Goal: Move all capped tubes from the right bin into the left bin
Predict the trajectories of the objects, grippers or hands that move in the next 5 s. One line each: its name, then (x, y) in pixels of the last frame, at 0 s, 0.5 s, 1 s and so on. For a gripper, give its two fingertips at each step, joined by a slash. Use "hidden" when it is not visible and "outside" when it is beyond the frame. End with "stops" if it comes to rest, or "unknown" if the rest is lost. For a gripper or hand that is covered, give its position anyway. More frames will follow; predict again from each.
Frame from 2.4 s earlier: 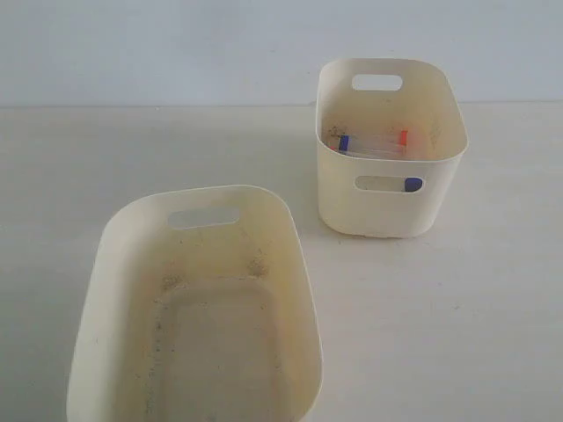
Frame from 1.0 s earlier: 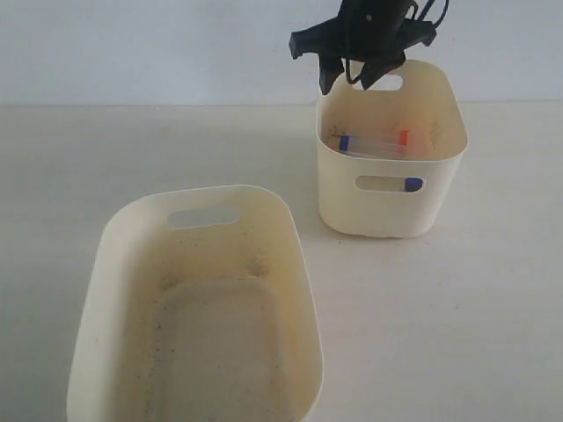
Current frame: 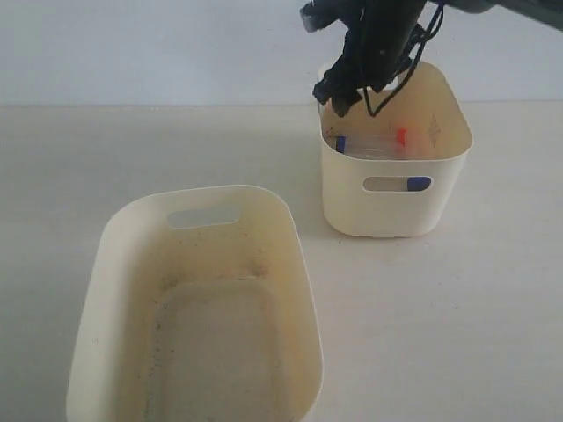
blue-capped clear tube: (369, 147) (369, 147) (369, 147) (369, 147) (368, 148) (368, 142) (369, 139) (371, 134) hidden (384, 75) (404, 64)
robot's right gripper: (336, 112)/(371, 89) (362, 92)/(376, 72) (396, 161)/(395, 122) (371, 160)/(371, 127) (360, 166)/(361, 133) (358, 164)/(361, 131) (364, 125)/(364, 125) (353, 146)/(362, 118) (355, 151)/(360, 132) (358, 111)/(367, 92) (374, 77)/(392, 65)

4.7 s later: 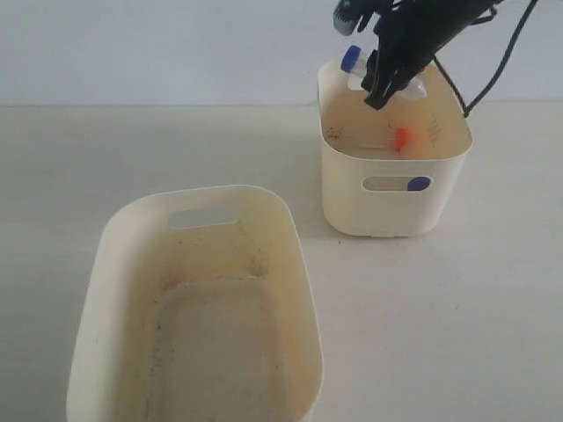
blue-capped clear tube: (384, 75) (352, 108) (239, 244) (166, 384) (163, 387) stops
orange-capped clear tube: hidden hidden hidden hidden hidden hidden hidden hidden (370, 106) (324, 99) (223, 207)
robot's right gripper: (365, 86)/(376, 67) (326, 59)/(349, 61) (195, 271)/(228, 263) (226, 192)/(254, 179) (352, 92)/(378, 75) (356, 163)/(378, 151) (348, 173)/(369, 161) (349, 183)/(367, 173) (378, 93)/(399, 86) (329, 131)/(355, 131) (204, 227)/(239, 221)

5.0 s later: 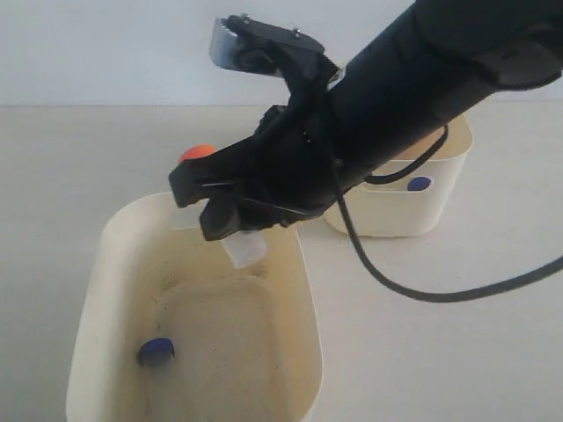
orange-capped clear tube: (223, 207) (218, 311) (215, 341) (218, 342) (224, 335) stops
robot's right gripper: (204, 227)/(239, 221) (162, 240)/(226, 232) (199, 204)/(199, 204) (320, 117)/(320, 117) (383, 43)/(383, 43) (394, 86)/(394, 86) (376, 129)/(376, 129) (366, 147)/(368, 120) (378, 143)/(381, 116) (373, 142)/(375, 116) (372, 150)/(374, 125)

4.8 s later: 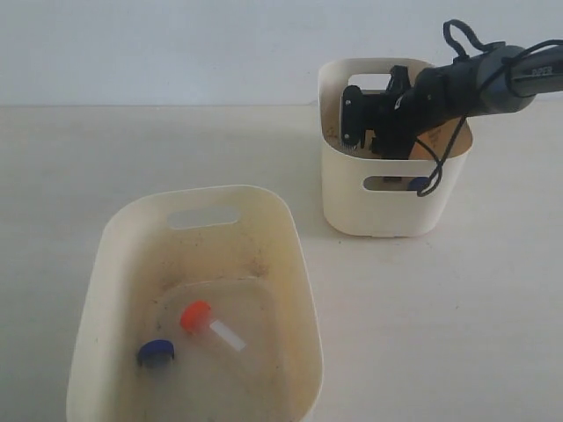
blue-capped clear tube: (163, 387) (163, 387) (163, 387) (163, 387) (163, 387) (163, 387) (163, 387) (162, 389) (159, 393) (157, 397) (157, 397)
orange-capped clear tube: (223, 335) (222, 338) (222, 338) (222, 338) (222, 338) (222, 338) (222, 338) (229, 334) (249, 323) (266, 315) (267, 317)
orange-capped clear tube: hidden hidden hidden hidden hidden hidden hidden (292, 120) (234, 239) (184, 343) (184, 343)
robot's right gripper: (373, 151)/(375, 125) (370, 151)/(371, 126) (368, 147)/(370, 127) (368, 147)/(369, 126) (373, 114)/(377, 93) (393, 69)/(402, 46) (368, 55)/(387, 44) (211, 177)/(240, 174) (146, 265)/(183, 254) (149, 273)/(215, 248) (304, 93)/(305, 93)

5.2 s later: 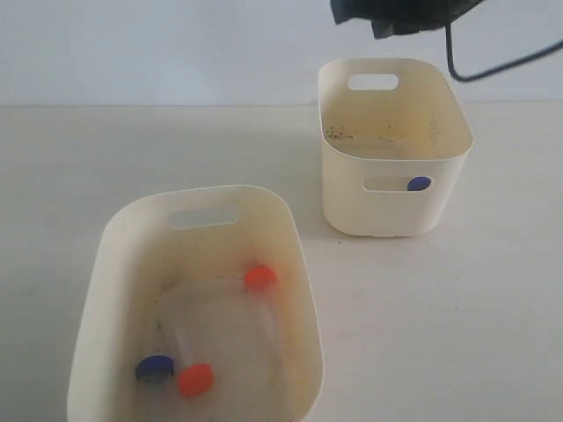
robot's right gripper: (373, 29)/(374, 29) (368, 54)/(368, 54) (460, 39)/(461, 39) (491, 45)/(502, 43) (377, 66)/(406, 60) (362, 75)/(392, 72) (348, 115)/(375, 111) (371, 117)/(398, 114) (375, 136)/(414, 129) (374, 140)/(424, 129) (376, 153)/(425, 142)

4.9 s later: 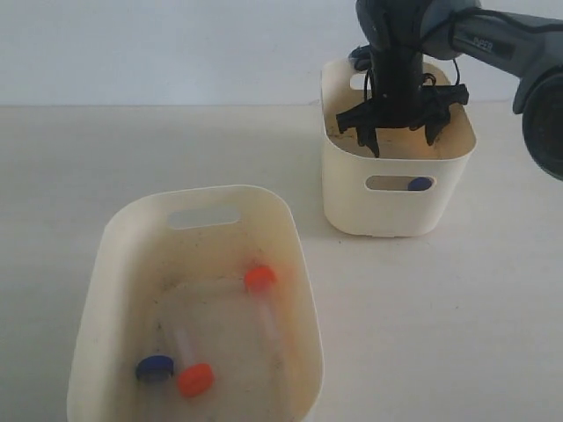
robot's right gripper: (375, 153)/(425, 142) (377, 153)/(426, 141) (360, 133)/(411, 121) (363, 156)/(411, 143) (367, 160)/(415, 145) (360, 167)/(419, 148) (360, 178)/(417, 161) (374, 179)/(398, 171) (361, 177)/(407, 161) (362, 161)/(412, 140) (364, 176)/(413, 155)

